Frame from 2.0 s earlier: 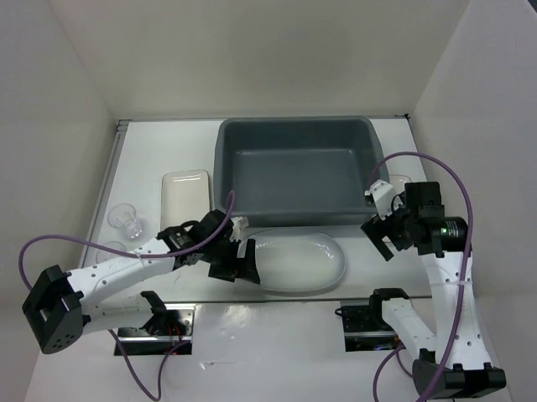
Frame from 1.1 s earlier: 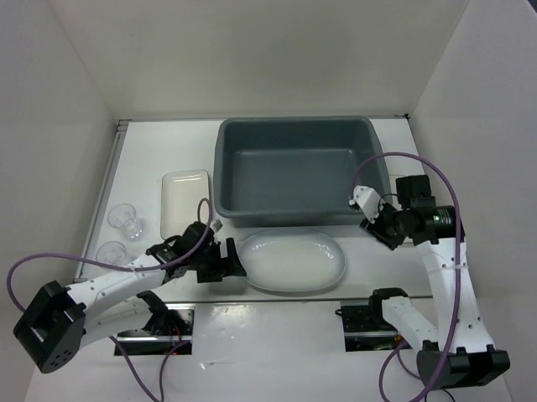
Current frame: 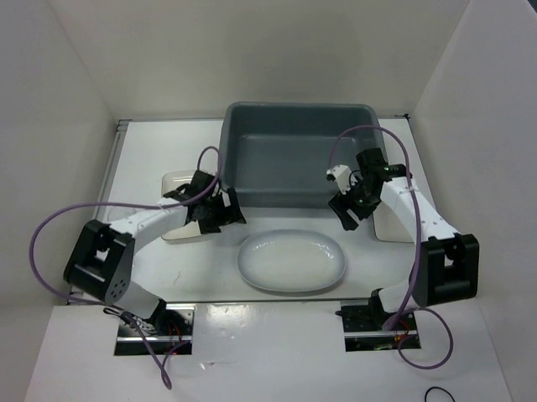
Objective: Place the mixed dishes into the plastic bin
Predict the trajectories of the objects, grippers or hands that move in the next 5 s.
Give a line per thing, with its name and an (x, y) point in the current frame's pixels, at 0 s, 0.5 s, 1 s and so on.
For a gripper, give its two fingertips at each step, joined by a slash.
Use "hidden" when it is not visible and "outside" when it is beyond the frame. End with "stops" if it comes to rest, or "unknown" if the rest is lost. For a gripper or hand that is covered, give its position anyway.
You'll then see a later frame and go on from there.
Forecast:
gray plastic bin: (302, 155) (302, 138) stops
white oval plate: (291, 261) (291, 261) (291, 261) (291, 261) (291, 261) (301, 261) (304, 258) (293, 233) (302, 190) (314, 123) (302, 133)
robot's left gripper: (220, 230)/(244, 222) (226, 201)/(249, 193) (227, 199)/(249, 190) (231, 258)/(253, 252) (246, 271)/(264, 263) (259, 270)/(264, 268) (263, 271)/(264, 271) (251, 243)/(253, 242) (256, 198)/(257, 197) (269, 130)/(270, 129) (266, 140)/(267, 139)
robot's right gripper: (345, 228)/(360, 212) (340, 196)/(359, 181) (333, 188)/(354, 173) (325, 225)/(342, 208) (325, 225)/(342, 208) (331, 221)/(350, 206) (333, 219)/(353, 205) (349, 202)/(375, 190) (368, 190)/(399, 183) (391, 191)/(426, 192) (406, 190)/(443, 196)

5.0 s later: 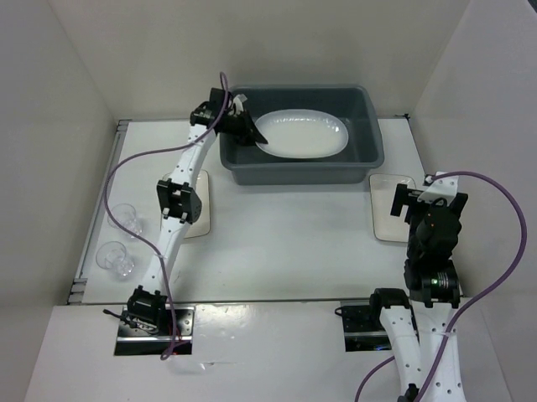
white oval plate: (301, 134) (309, 141) (315, 143) (313, 138) (310, 141) stops
cream rectangular plate: (395, 209) (395, 209) (395, 209) (395, 209) (395, 209) (395, 209) (395, 209) (397, 207) (401, 210) (387, 217) (338, 227)
robot's left gripper: (267, 143)/(268, 142) (276, 151)/(278, 150) (283, 155)/(284, 153) (281, 149)/(292, 134) (277, 104)/(289, 93) (267, 117)/(286, 108) (239, 113)/(268, 110) (175, 170)/(207, 160) (166, 167)/(196, 154) (170, 169)/(199, 156) (175, 180)/(203, 168)
robot's right gripper: (406, 190)/(443, 196) (402, 192)/(439, 197) (402, 192)/(439, 196) (399, 192)/(436, 195) (397, 194)/(432, 190) (388, 224)/(416, 209) (363, 237)/(382, 227) (373, 226)/(380, 223) (396, 235)/(396, 235) (401, 245)/(401, 245) (363, 242)/(363, 242)

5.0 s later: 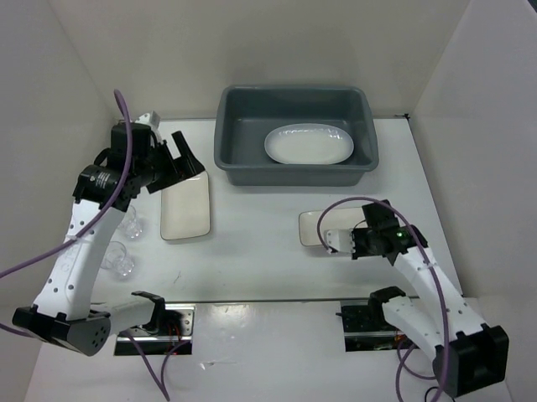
cream rectangular plate: (340, 226) (312, 235) (305, 237) (305, 238) (305, 238) (310, 237) (317, 237) (321, 241) stops
robot's left gripper: (174, 179)/(203, 167) (202, 221)/(225, 208) (213, 233)/(233, 216) (229, 241)/(247, 224) (260, 254)/(279, 244) (274, 251)/(291, 244) (282, 252)/(286, 251) (285, 253)/(285, 253) (282, 254)/(282, 254) (276, 254)/(289, 251) (283, 251)/(294, 248)
robot's right gripper: (365, 241)/(365, 241) (336, 255)/(336, 255) (325, 254)/(325, 253) (324, 253)/(324, 247) (341, 211)/(363, 191) (356, 208)/(379, 196) (374, 218)/(374, 218) (356, 241)/(356, 241) (353, 248)/(353, 248) (348, 247)/(348, 247) (347, 247)/(347, 247)

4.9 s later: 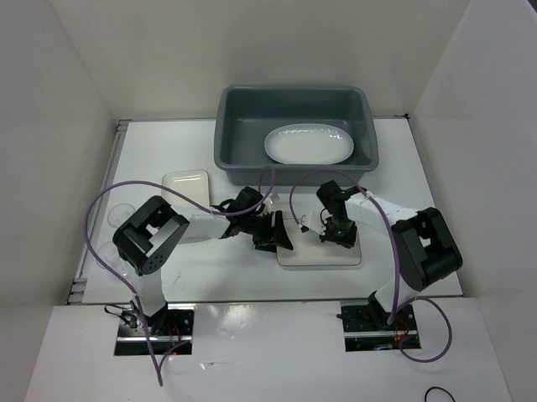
cream rectangular plate: (319, 243) (321, 242) (315, 250) (321, 214) (322, 164) (311, 137) (306, 140) (306, 143) stops
robot's left gripper: (280, 251)/(293, 248) (288, 249)/(288, 249) (281, 252)/(281, 252) (286, 227)/(286, 227) (283, 163)/(283, 163) (276, 137)/(276, 137) (279, 155)/(279, 155) (280, 157)/(280, 157) (279, 156)/(282, 153) (277, 154)/(287, 144) (260, 140)/(278, 127)
robot's right gripper: (348, 247)/(348, 247) (347, 248)/(347, 248) (365, 210)/(365, 210) (387, 212)/(387, 212) (402, 216)/(402, 216) (402, 212)/(402, 212) (401, 213)/(401, 213) (400, 214)/(400, 214) (400, 213)/(400, 213) (399, 213)/(400, 213) (393, 212)/(397, 211)

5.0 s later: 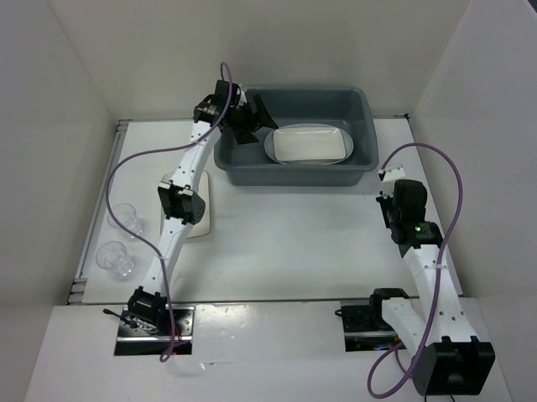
cream rectangular plate: (185, 205) (185, 205) (185, 205) (185, 205) (185, 205) (190, 213) (230, 254) (251, 254) (252, 233) stops
robot's left gripper: (259, 141)/(278, 128) (215, 118)/(242, 108) (169, 190)/(196, 177) (187, 211)/(213, 199) (202, 215)/(220, 211) (210, 219)/(215, 218) (245, 273)/(250, 274) (267, 275)/(271, 278) (255, 240)/(279, 256) (213, 254)/(240, 242) (211, 272)/(218, 246)
robot's right gripper: (393, 212)/(397, 211) (389, 213)/(402, 210) (382, 214)/(396, 210) (380, 214)/(396, 209) (379, 214)/(396, 209) (379, 215)/(396, 209) (379, 213)/(397, 208) (380, 213)/(399, 207) (380, 213)/(400, 207) (379, 213)/(399, 207) (372, 211)/(372, 211)

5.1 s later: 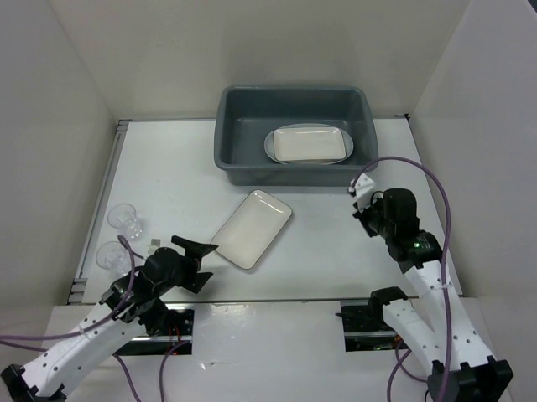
cream rectangular plate: (252, 229) (252, 229) (252, 229) (252, 229) (254, 229) (260, 230) (264, 229) (266, 229) (269, 229) (278, 229) (292, 233)
robot's left gripper: (211, 271)/(216, 246) (208, 278)/(212, 252) (207, 268)/(219, 242) (211, 263)/(226, 240) (221, 253)/(238, 233) (224, 245)/(243, 227) (224, 237)/(244, 221) (223, 252)/(241, 234) (236, 256)/(255, 239) (248, 245)/(265, 230) (256, 242)/(274, 231)
robot's right gripper: (362, 213)/(362, 213) (305, 232)/(305, 232) (283, 227)/(283, 227) (281, 218)/(281, 218) (287, 218)/(287, 218) (297, 229)/(297, 229) (302, 240)/(302, 240) (301, 225)/(301, 225) (304, 224)/(304, 224) (304, 239)/(304, 239) (309, 245)/(309, 245)

